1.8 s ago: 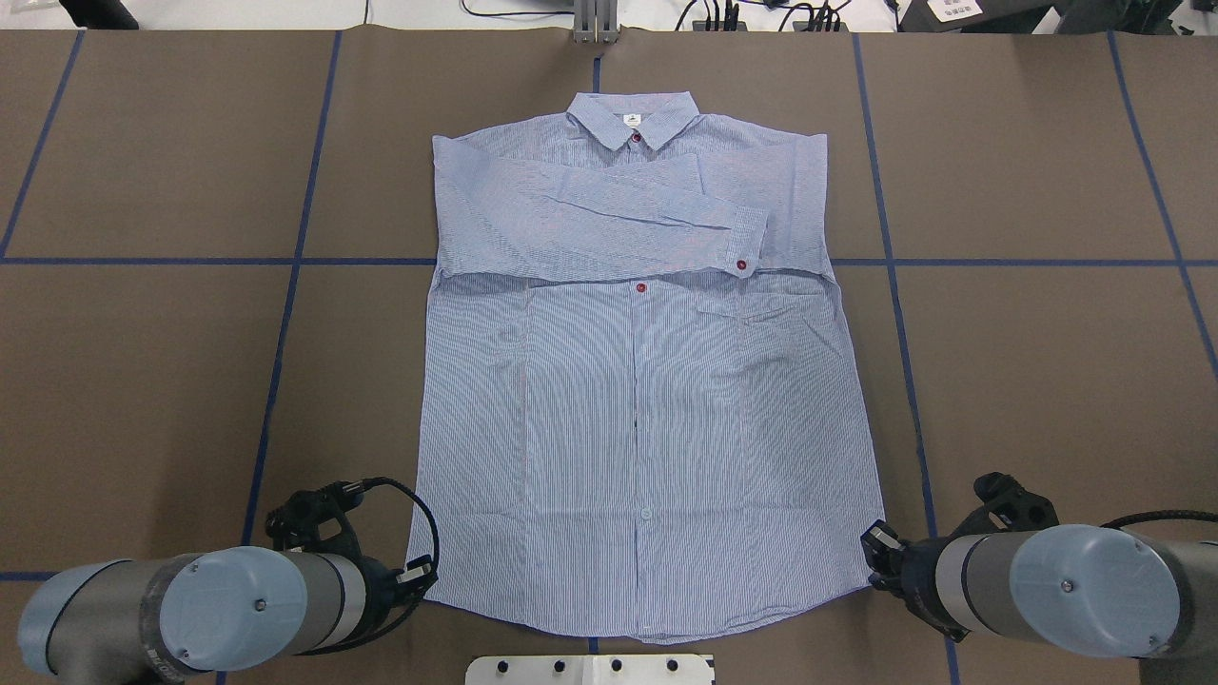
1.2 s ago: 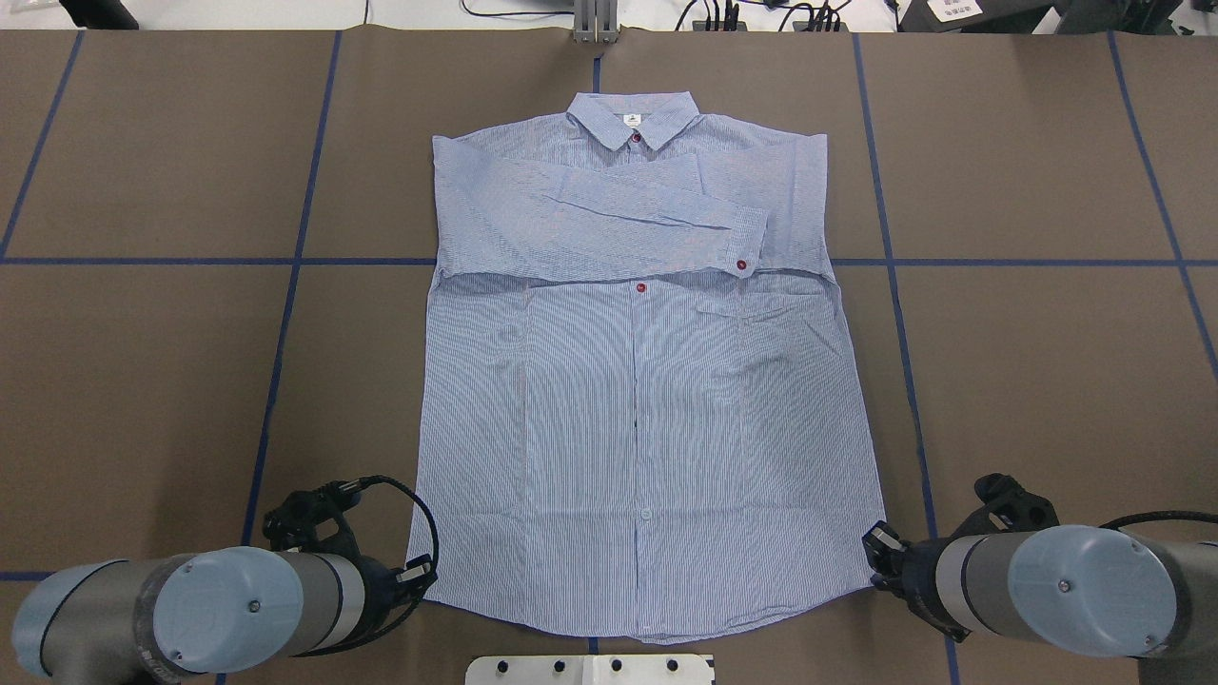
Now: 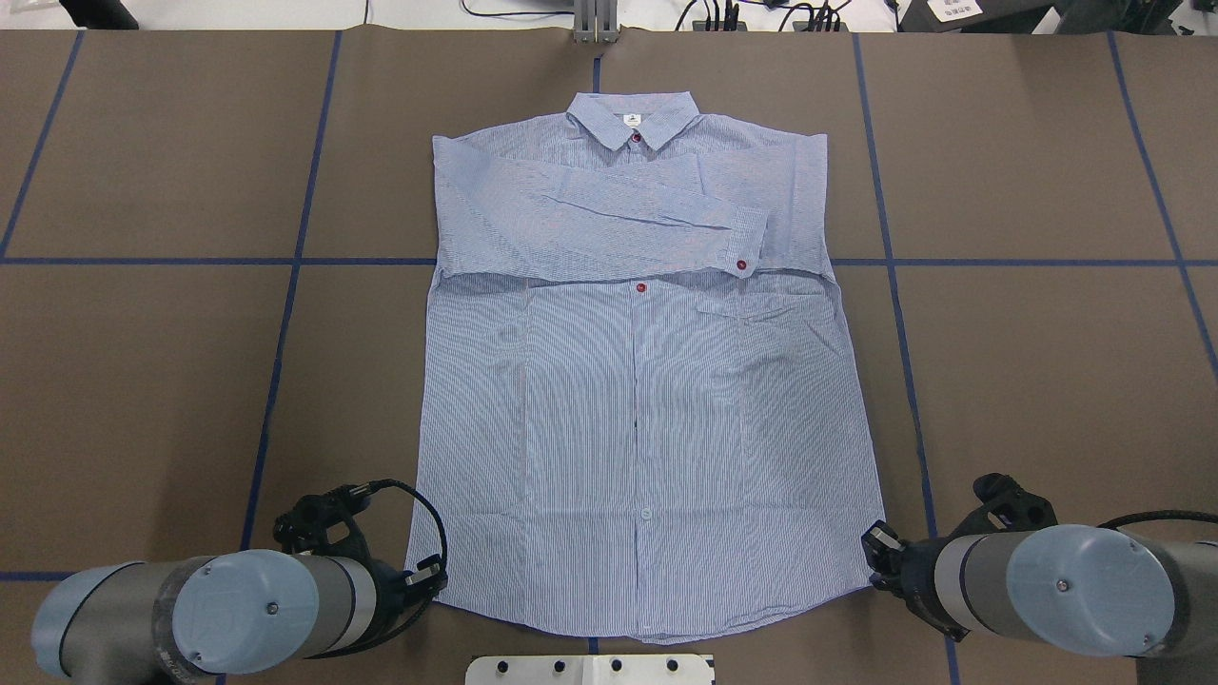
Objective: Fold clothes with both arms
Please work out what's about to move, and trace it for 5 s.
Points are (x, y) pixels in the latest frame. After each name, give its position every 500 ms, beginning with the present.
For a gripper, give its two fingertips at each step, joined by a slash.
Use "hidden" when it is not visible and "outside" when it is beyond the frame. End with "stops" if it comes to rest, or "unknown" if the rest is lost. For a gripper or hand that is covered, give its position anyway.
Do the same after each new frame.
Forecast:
light blue striped shirt: (641, 381) (641, 381) (635, 389) (629, 398) (624, 392) (620, 361) (616, 328) (610, 297) (611, 281) (613, 270) (614, 266)
robot's left gripper: (401, 601)/(434, 584) (412, 594)/(419, 591) (412, 597)/(413, 597) (411, 646)/(411, 645) (414, 632)/(415, 632) (406, 529)/(406, 528) (370, 432)/(370, 432) (363, 316)/(364, 316) (377, 229)/(377, 228) (402, 209)/(402, 208) (402, 197)/(403, 196)
robot's right gripper: (879, 577)/(880, 578) (880, 577)/(880, 577) (879, 576)/(879, 577) (872, 575)/(872, 576) (863, 548)/(864, 548) (857, 461)/(858, 462) (867, 372)/(868, 373) (851, 266)/(852, 267) (843, 213)/(843, 214) (820, 195)/(821, 195) (814, 191)/(814, 192)

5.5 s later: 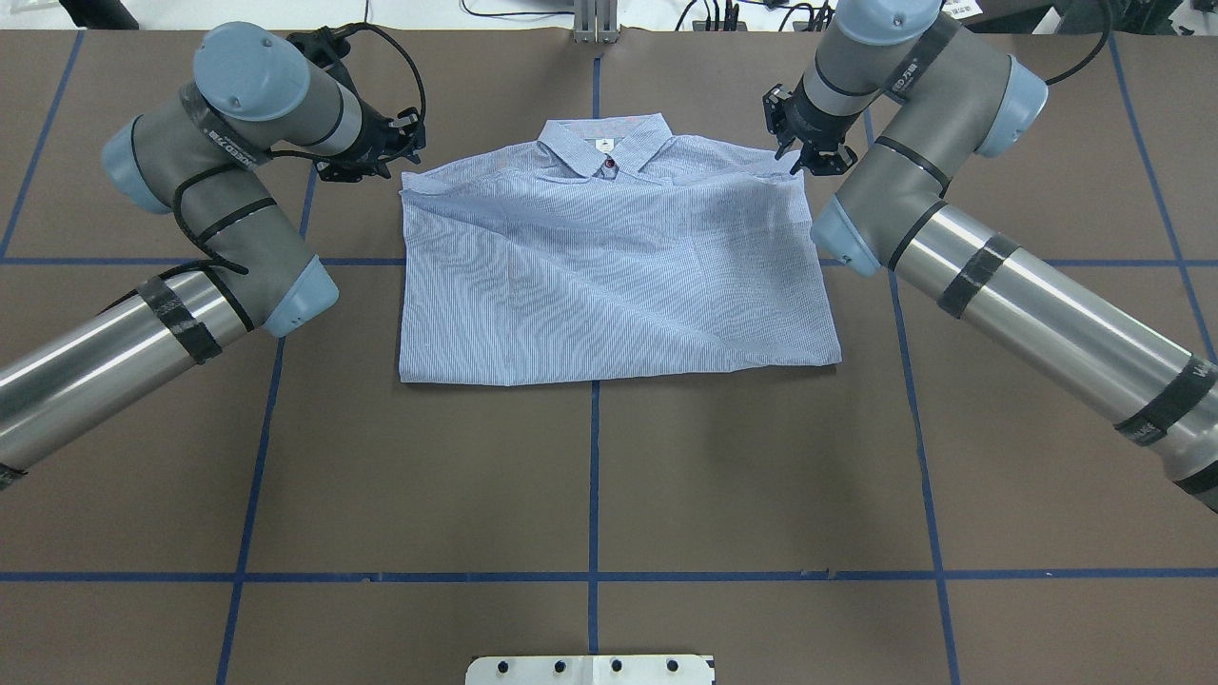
robot's left gripper: (392, 170)/(412, 159) (354, 151)/(412, 122) (316, 136)/(380, 115) (310, 134)/(376, 112) (312, 131)/(379, 109) (312, 131)/(380, 109) (311, 131)/(378, 109) (309, 132)/(376, 110) stops
robot's right gripper: (783, 156)/(796, 168) (786, 90)/(830, 138) (806, 181)/(852, 235) (815, 271)/(854, 326) (809, 315)/(847, 365) (820, 326)/(852, 370) (831, 346)/(839, 358) (824, 336)/(846, 366) (818, 342)/(846, 379) (820, 351)/(837, 374) (827, 362)/(827, 362)

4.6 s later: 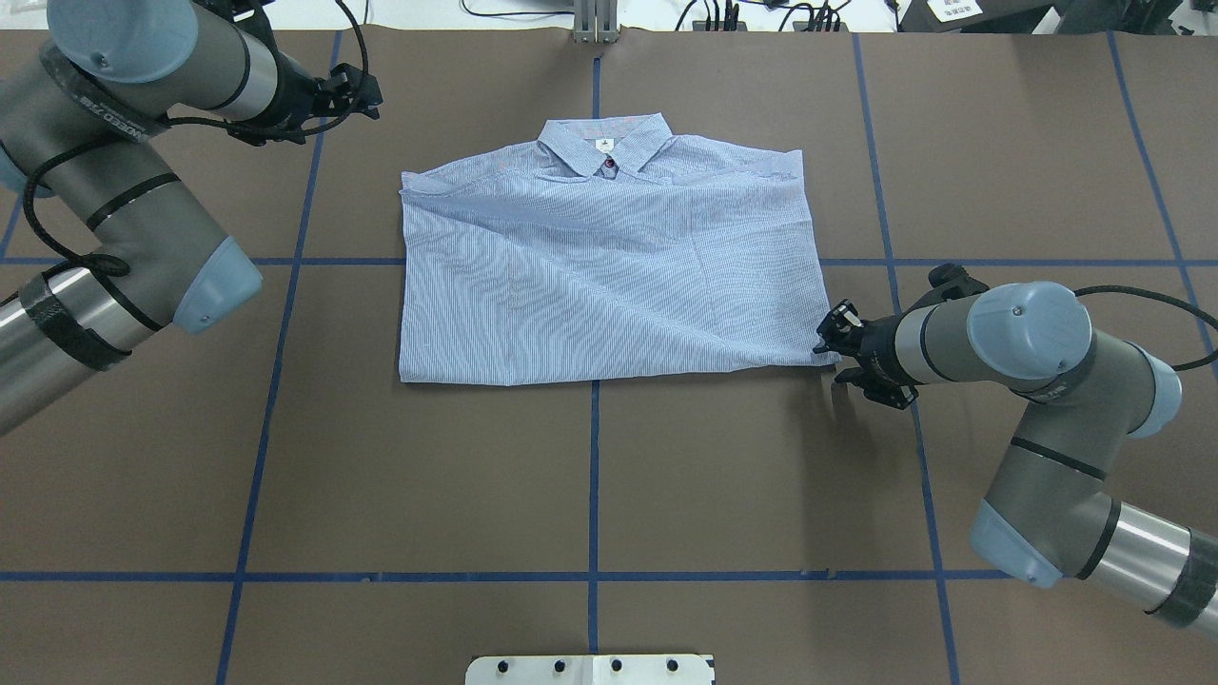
light blue striped shirt: (615, 263) (630, 279) (645, 296) (678, 354) (726, 451) (733, 464) (733, 464) (733, 464) (733, 464) (719, 454) (688, 424)
robot's left gripper: (304, 135)/(371, 113) (301, 134)/(368, 112) (303, 132)/(371, 110) (352, 187)/(418, 162) (389, 289)/(453, 258) (413, 362)/(476, 335) (455, 437)/(493, 422) (462, 437)/(495, 425) (475, 427)/(480, 425) (475, 409)/(476, 409) (470, 285)/(471, 285)
robot's right gripper: (822, 355)/(835, 371) (827, 362)/(827, 362) (852, 385)/(852, 386) (869, 541)/(870, 541) outside (864, 623)/(925, 672) (830, 469)/(893, 533) (830, 448)/(890, 511) (833, 446)/(893, 509) (835, 444)/(895, 507) (842, 411)/(898, 476)

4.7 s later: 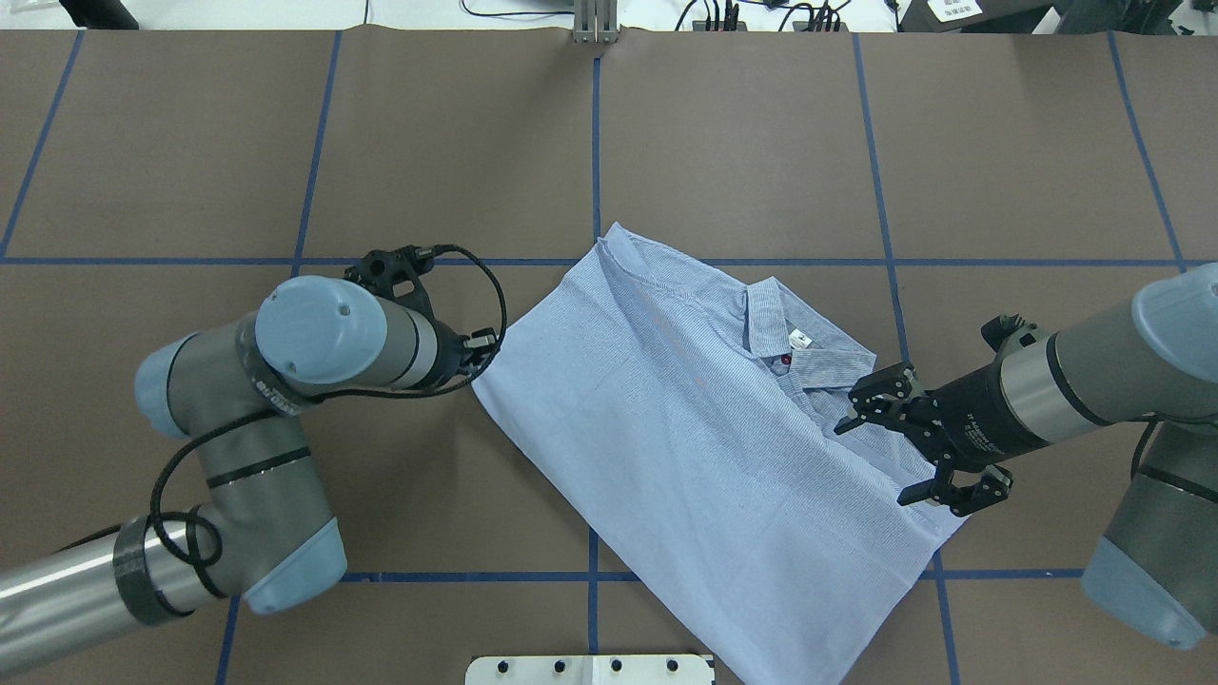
light blue striped shirt: (712, 449) (672, 408) (636, 369) stops
robot's left gripper: (471, 370)/(472, 370) (466, 238)/(467, 238) (473, 174)/(480, 172) (427, 170)/(477, 161) (408, 174)/(471, 162) stops
robot's right gripper: (839, 433)/(897, 496) (835, 389)/(889, 454) (773, 305)/(818, 369) (692, 310)/(735, 366) (682, 417)/(734, 469) (720, 477)/(767, 536) (737, 498)/(770, 560) (737, 512)/(769, 572) (738, 516)/(767, 569) (739, 519)/(765, 566) (747, 537)/(749, 540)

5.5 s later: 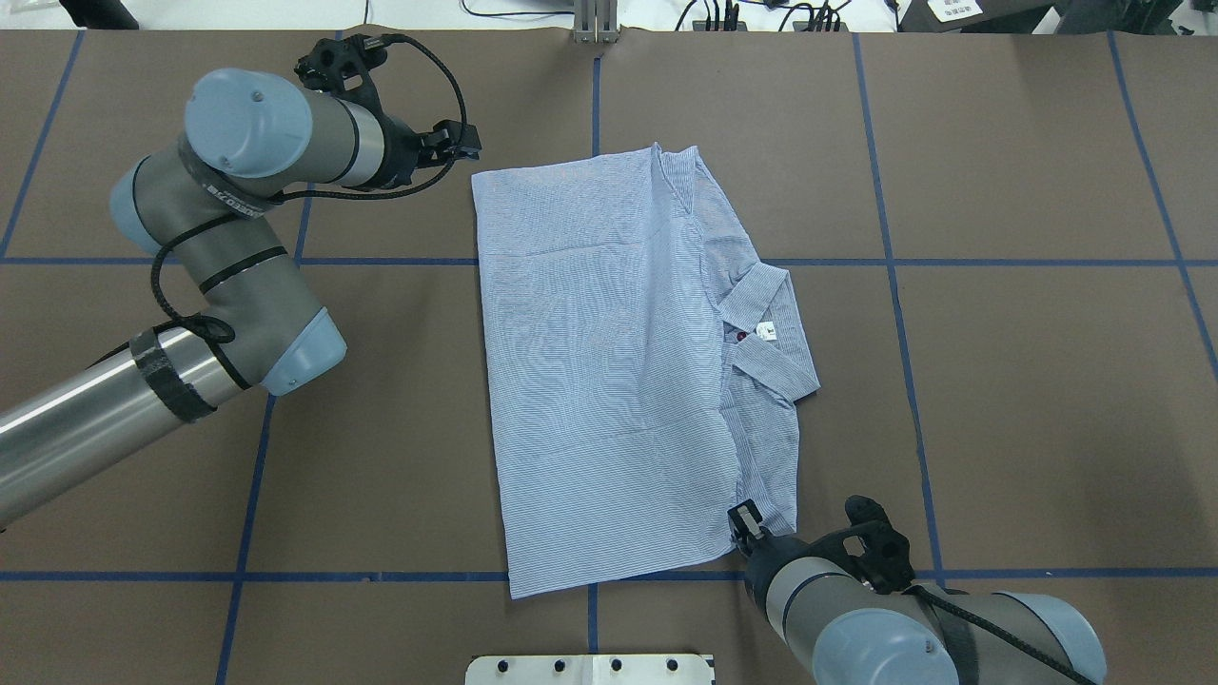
light blue striped shirt: (632, 369) (634, 374) (638, 384) (642, 393) stops
robot's left gripper: (408, 178)/(469, 156) (387, 297)/(439, 250) (430, 482)/(479, 426) (454, 565)/(506, 514) (459, 587)/(511, 541) (493, 597)/(536, 561) (504, 606)/(541, 577) (511, 616)/(548, 587) (507, 616)/(543, 587) (510, 614)/(541, 590) (529, 604)/(530, 603)
robot's right gripper: (742, 536)/(743, 537) (747, 547)/(748, 549) (755, 559)/(756, 561) (752, 572)/(753, 574) stops

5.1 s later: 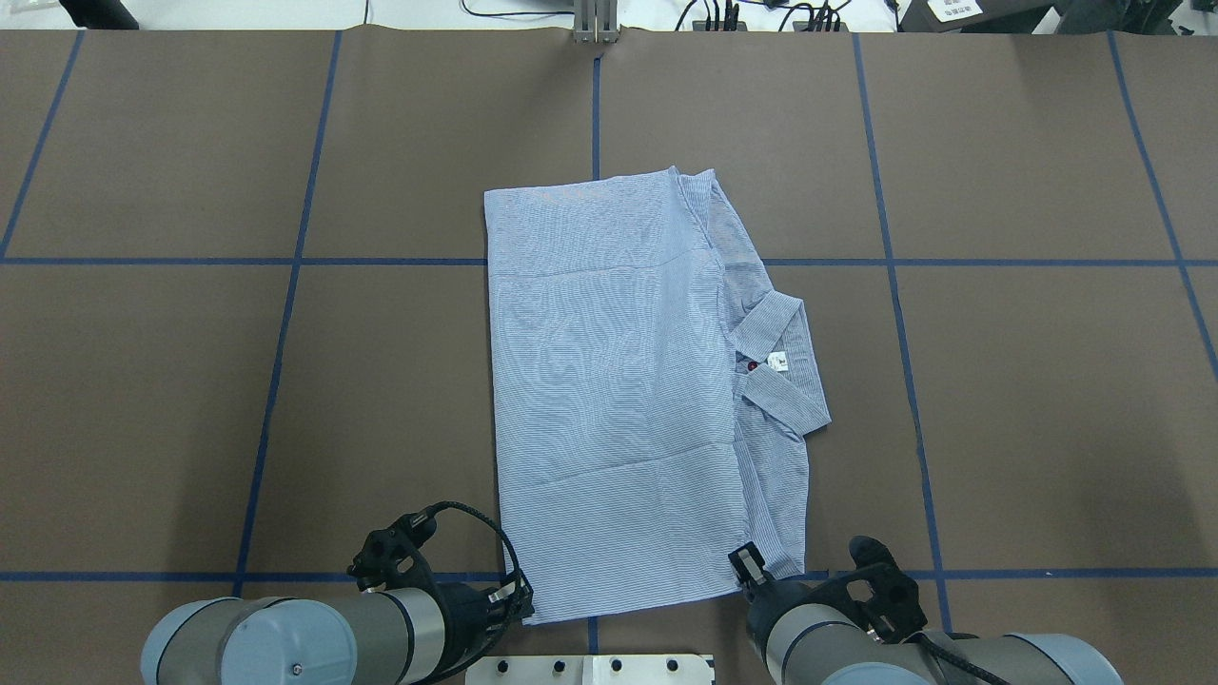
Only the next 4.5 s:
light blue striped shirt: (643, 396) (636, 403) (628, 388) (623, 345) (617, 311) (609, 290) (606, 270) (606, 259) stops
robot's left gripper: (530, 604)/(530, 604) (523, 609)/(524, 608) (498, 494)/(499, 493) (482, 337)/(483, 337) (485, 235)/(486, 234) (480, 193)/(481, 193) (488, 171)/(489, 170) (480, 155)/(484, 151) (424, 127)/(465, 88) (328, 134)/(382, 113)
robot's right gripper: (748, 578)/(749, 580) (762, 574)/(763, 576) (731, 463)/(732, 465) (742, 349)/(744, 351) (701, 252)/(702, 254) (692, 206)/(693, 208) (679, 176)/(680, 178) (669, 152)/(679, 161) (663, 89)/(713, 128) (719, 94)/(778, 132)

